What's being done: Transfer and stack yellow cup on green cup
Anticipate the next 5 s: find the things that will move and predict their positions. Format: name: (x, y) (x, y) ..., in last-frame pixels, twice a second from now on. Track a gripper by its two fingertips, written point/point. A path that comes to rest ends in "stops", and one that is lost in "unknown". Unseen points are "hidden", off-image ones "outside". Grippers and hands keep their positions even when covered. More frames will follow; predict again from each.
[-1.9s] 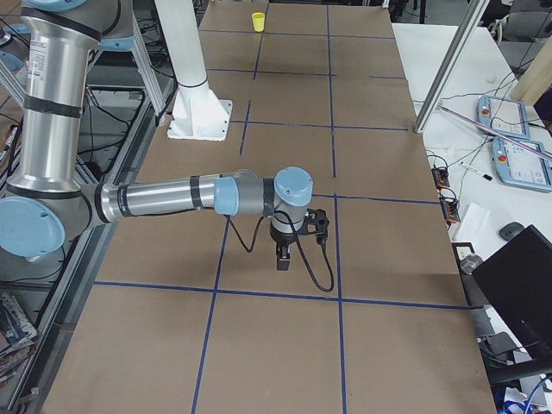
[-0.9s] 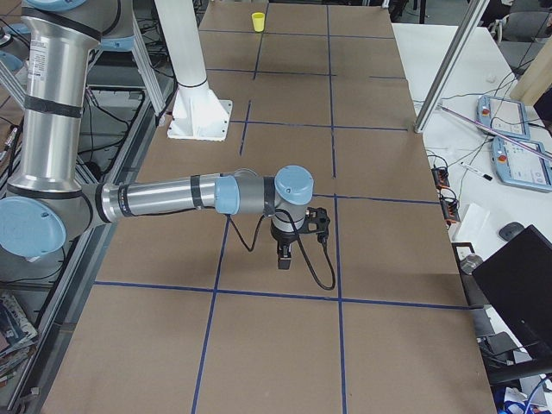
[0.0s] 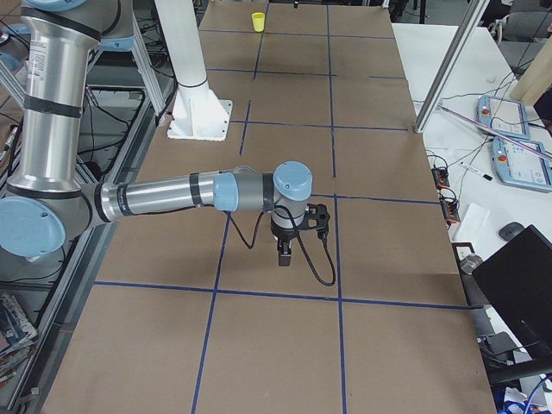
robot's left gripper: (298, 2)/(296, 7) (296, 11)/(298, 19) (291, 20)/(298, 31) (283, 26)/(295, 35) (270, 22)/(284, 27) (256, 21)/(271, 22) (252, 22)/(266, 21) (251, 22)/(265, 21) (251, 19)/(262, 18) (253, 12)/(263, 13) (276, 7)/(286, 12)
robot's right gripper: (281, 234)/(282, 261) (284, 232)/(286, 260) (283, 234)/(285, 261) (283, 234)/(285, 262) (284, 233)/(287, 260) (284, 233)/(287, 261) (282, 235)/(284, 262) (282, 234)/(284, 261) (282, 233)/(284, 261) (283, 228)/(285, 256) (288, 219)/(293, 246)

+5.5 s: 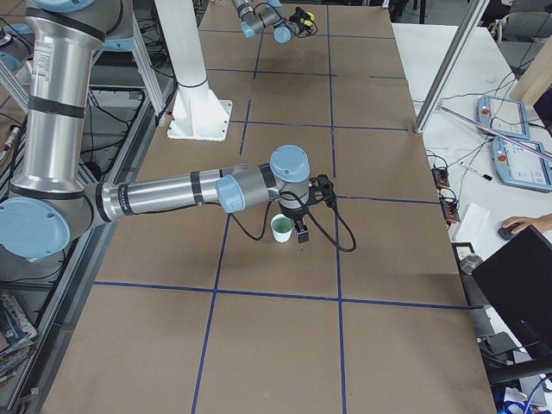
yellow cup: (308, 18) (313, 36) (318, 53) (322, 66) hidden hidden hidden hidden hidden hidden hidden
robot's left gripper: (304, 17)/(312, 24) (330, 33)/(335, 43) (342, 47)/(343, 57) (323, 74)/(317, 84) (304, 90)/(292, 96) (295, 96)/(282, 101) (291, 97)/(279, 102) (290, 97)/(278, 101) stops
robot's right gripper: (292, 211)/(301, 237) (303, 193)/(314, 217) (318, 160)/(326, 183) (322, 116)/(325, 139) (304, 91)/(305, 112) (292, 85)/(291, 106) (285, 89)/(283, 109) (281, 92)/(279, 111) (279, 96)/(278, 110) (279, 103)/(279, 104) (280, 104)/(280, 105)

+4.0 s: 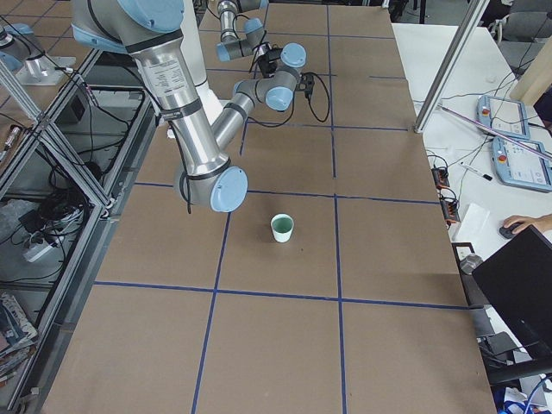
yellow cup: hidden hidden hidden hidden (314, 130) (304, 164) (294, 197) (288, 209) (284, 215) (283, 219) (282, 223)
robot's right gripper: (279, 95)/(278, 111) (279, 102)/(279, 104) (280, 104)/(279, 105) (289, 115)/(289, 116) (315, 136)/(315, 137) (319, 176)/(319, 177) (293, 205)/(292, 206) (281, 216)/(280, 217) (279, 220)/(279, 221) (281, 217)/(277, 224) (286, 206)/(276, 225)

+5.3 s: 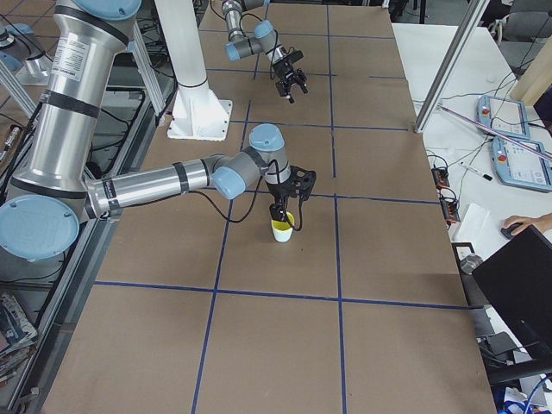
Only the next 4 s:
robot's left gripper: (306, 92)/(293, 101) (320, 82)/(310, 92) (332, 54)/(326, 64) (337, 16)/(332, 26) outside outside outside stops
robot's right gripper: (293, 198)/(283, 220) (300, 206)/(292, 231) (308, 225)/(303, 251) (313, 228)/(313, 255) (310, 230)/(312, 258) (308, 231)/(311, 259) (303, 236)/(304, 264) (293, 237)/(294, 265) (284, 239)/(286, 266)

